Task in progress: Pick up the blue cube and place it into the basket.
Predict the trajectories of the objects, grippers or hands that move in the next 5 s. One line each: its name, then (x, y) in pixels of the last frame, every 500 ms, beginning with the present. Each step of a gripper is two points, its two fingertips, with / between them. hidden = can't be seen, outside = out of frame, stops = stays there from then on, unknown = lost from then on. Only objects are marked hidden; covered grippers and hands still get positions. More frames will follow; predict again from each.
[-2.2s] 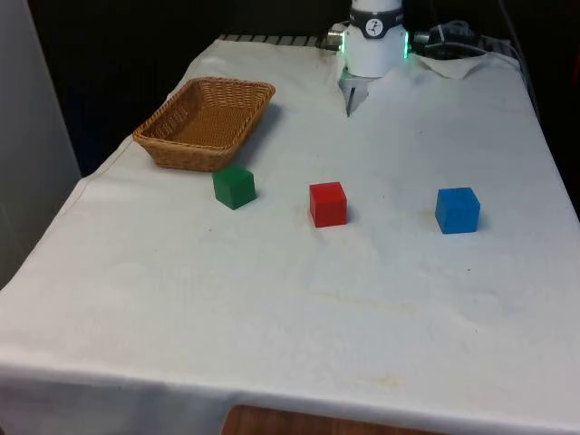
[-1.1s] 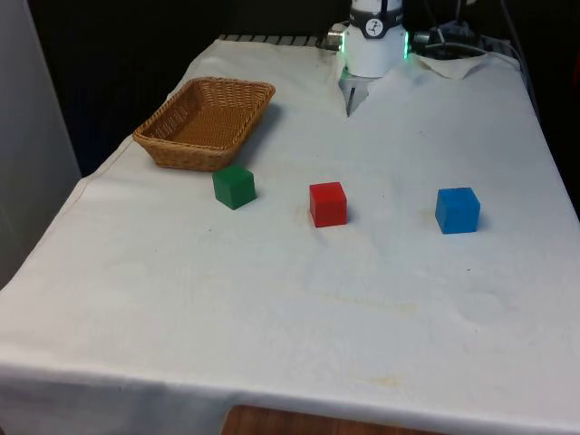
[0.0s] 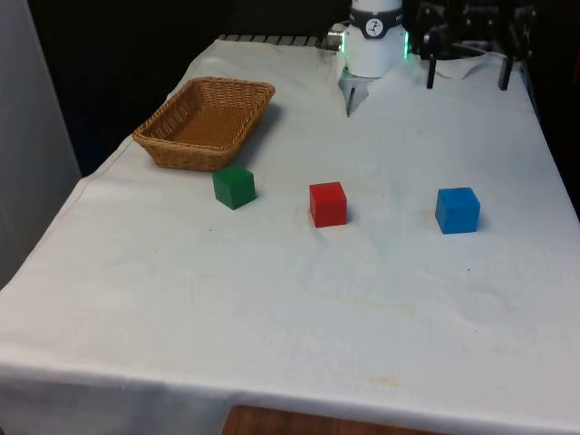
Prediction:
black gripper: (430, 87)/(503, 89) (441, 113)/(512, 111) (441, 137)/(508, 130) (441, 161)/(506, 154) (430, 184)/(493, 176) (422, 201)/(483, 194) (424, 210)/(485, 202) (425, 214)/(486, 205) (426, 217)/(484, 209) (432, 219)/(478, 212) (436, 210)/(474, 203)

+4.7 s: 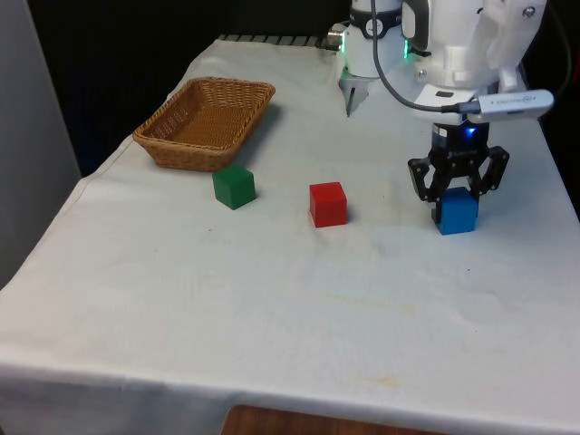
blue cube: (456, 210) (456, 193) (455, 161) (444, 133) (419, 109) (394, 89) (371, 75) (347, 62) (325, 52) (303, 45) (280, 41)
black gripper: (436, 220)/(474, 213) (436, 203)/(474, 197) (434, 171)/(474, 165) (423, 143)/(465, 138) (399, 118)/(439, 114) (374, 98)/(413, 95) (351, 84)/(389, 82) (329, 71)/(366, 69) (306, 61)/(343, 59) (285, 53)/(321, 51) (262, 50)/(299, 47)

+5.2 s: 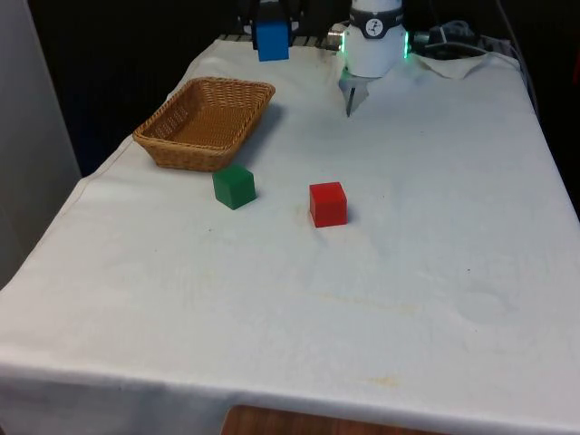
blue cube: (272, 41) (250, 41) (233, 47) (219, 56) (212, 69) (207, 87) (205, 98) (205, 105) (205, 112) (205, 117) (205, 118)
black gripper: (255, 49)/(291, 46) (234, 49)/(269, 45) (218, 55)/(252, 52) (204, 63)/(237, 60) (197, 76)/(228, 74) (192, 93)/(223, 92) (190, 104)/(221, 104) (190, 111)/(221, 111) (190, 117)/(220, 118) (184, 115)/(227, 116) (176, 106)/(226, 108)

